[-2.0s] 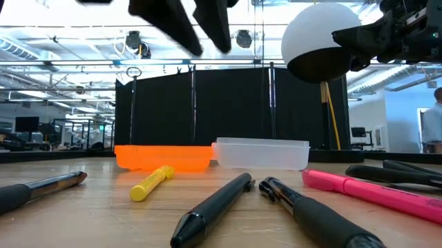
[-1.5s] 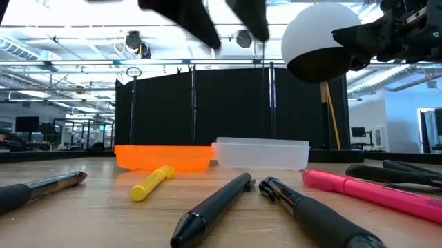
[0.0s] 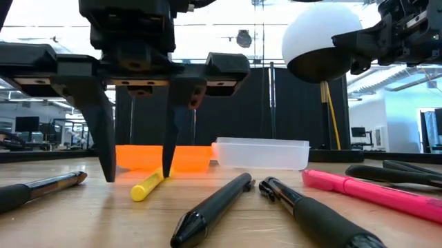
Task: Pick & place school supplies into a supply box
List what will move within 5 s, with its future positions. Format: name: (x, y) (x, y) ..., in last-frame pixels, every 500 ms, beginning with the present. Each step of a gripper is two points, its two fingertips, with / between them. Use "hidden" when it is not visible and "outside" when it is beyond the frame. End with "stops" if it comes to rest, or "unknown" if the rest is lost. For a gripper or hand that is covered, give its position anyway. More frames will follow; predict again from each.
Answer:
yellow highlighter: (152, 183) (152, 183) (151, 183) (148, 180) (174, 152) (232, 137) (267, 171) stops
pink highlighter: (376, 195) (376, 195) (376, 195) (376, 195) (376, 195) (372, 197) (364, 200) stops
robot's left gripper: (164, 173)/(113, 178) (177, 208)/(130, 211) (147, 214)/(130, 215) (136, 214)/(124, 215) (173, 141)/(165, 143) (231, 93)/(229, 94) (245, 77)/(243, 77) (267, 134)/(254, 143) (272, 157)/(259, 167) (249, 194)/(241, 198) (254, 187)/(252, 188)

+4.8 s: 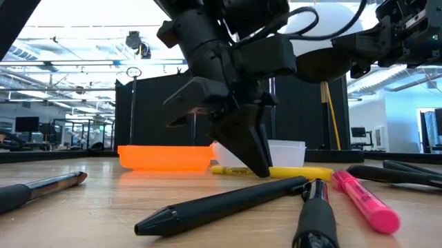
yellow highlighter: (273, 172) (261, 176) (246, 180) stops
robot's left gripper: (248, 198)/(245, 199) (268, 148)/(267, 149) (250, 63)/(249, 63) outside (125, 12)/(125, 12) (117, 36)/(117, 36) (120, 38)/(118, 36) (119, 39)/(119, 39) (120, 41)/(118, 39) (119, 46)/(117, 44) (119, 47)/(117, 45)
robot's right gripper: (334, 42)/(334, 42) (334, 43)/(334, 43) (333, 43)/(333, 43) (333, 44)/(333, 44) (333, 49)/(333, 49) (333, 50)/(333, 50) (293, 47)/(293, 47) (273, 46)/(273, 46) (286, 103)/(272, 105) (302, 141)/(268, 134) (297, 183)/(270, 171)

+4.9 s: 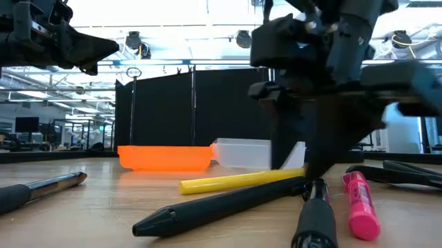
yellow highlighter: (246, 180) (249, 178) (253, 177) (248, 134) (231, 64) (252, 98) (246, 101) (248, 124) hidden hidden hidden
robot's left gripper: (119, 47)/(117, 45) (119, 49)/(117, 47) (119, 57)/(117, 55) (119, 57)/(117, 56) (119, 58)/(117, 56) (120, 58)/(118, 57) (120, 61)/(117, 60) (115, 84)/(113, 84) (114, 87)/(112, 87) stops
robot's right gripper: (301, 178)/(273, 167) (309, 205)/(281, 192) (293, 199)/(288, 197) (267, 122)/(262, 122) (255, 64)/(252, 65) (268, 91)/(264, 91) (257, 96)/(253, 96) (257, 125)/(253, 125) (266, 152)/(262, 152) (250, 159)/(239, 156) (242, 123)/(231, 117)

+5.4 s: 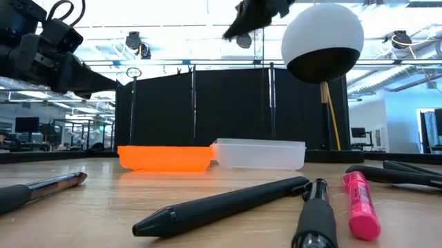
robot's left gripper: (117, 85)/(115, 84) (117, 86)/(116, 84) (121, 87)/(120, 85) (124, 81)/(123, 78) (138, 49)/(138, 46) (231, 45)/(233, 41) (341, 26)/(348, 18) (319, 66)/(318, 65) (335, 75)/(327, 81) (373, 85)/(356, 98) (403, 78)/(344, 119)
robot's right gripper: (226, 37)/(225, 37) outside (304, 18)/(304, 18) (327, 33)/(327, 33) (332, 48)/(332, 48) (332, 50)/(332, 50) (332, 51)/(332, 51) (342, 42)/(342, 42) stops

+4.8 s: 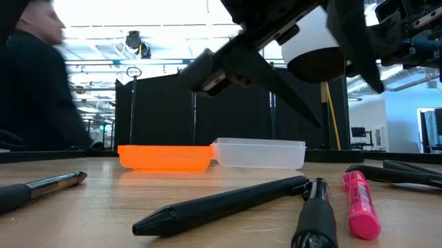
pink highlighter: (361, 205) (361, 205) (362, 205) (364, 208) (364, 208) (364, 208) (364, 208) (364, 208) (364, 208) (364, 208) (352, 204)
black gel pen with rubber grip: (316, 218) (316, 218) (316, 218) (316, 218) (316, 218) (316, 218) (316, 218) (316, 218) (316, 218) (316, 218) (290, 215)
robot's left gripper: (372, 87)/(317, 121) (411, 107)/(362, 138) (380, 153)/(335, 174) (375, 178)/(330, 195) (355, 185)/(313, 202) (322, 111)/(307, 121) outside outside (152, 44)/(151, 43) (153, 57)/(152, 55) (153, 58)/(152, 55)
robot's right gripper: (342, 40)/(342, 40) (347, 44)/(347, 44) (347, 46)/(347, 46) (347, 49)/(347, 49) (347, 49)/(347, 49) (345, 51)/(344, 51) (346, 64)/(346, 64) (329, 87)/(329, 87) (338, 120)/(338, 120) (426, 99)/(359, 95) (394, 191)/(334, 174)

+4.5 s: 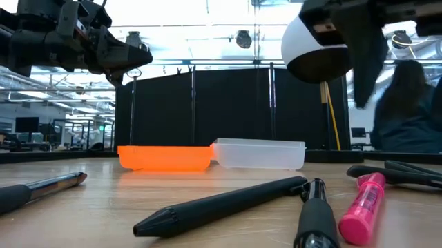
pink highlighter: (364, 208) (352, 204) (339, 201) (326, 182) (288, 116) (250, 50) (242, 85) (239, 110) (241, 115) (242, 131) hidden
black gel pen with rubber grip: (316, 218) (290, 215) (264, 211) (251, 209) stops
black-handled scissors: (399, 174) (402, 175) (405, 175) (407, 175) (410, 174) (413, 173) stops
robot's left gripper: (153, 57)/(152, 55) (153, 58)/(152, 55) (153, 58)/(152, 56) (153, 60)/(151, 57) (152, 62)/(151, 59) (152, 63)/(151, 61) (152, 67)/(150, 65) (151, 72)/(149, 72) (147, 87)/(145, 87) (143, 97)/(141, 98) (143, 99)/(140, 100)
robot's right gripper: (426, 99)/(359, 95) (394, 191)/(334, 174) (382, 197)/(363, 194) (387, 183)/(373, 181) (361, 77)/(350, 77) (259, 33)/(256, 33) (257, 88)/(254, 87) (248, 107)/(245, 106) (245, 113)/(242, 112) (250, 133)/(246, 131) (257, 150)/(253, 149)

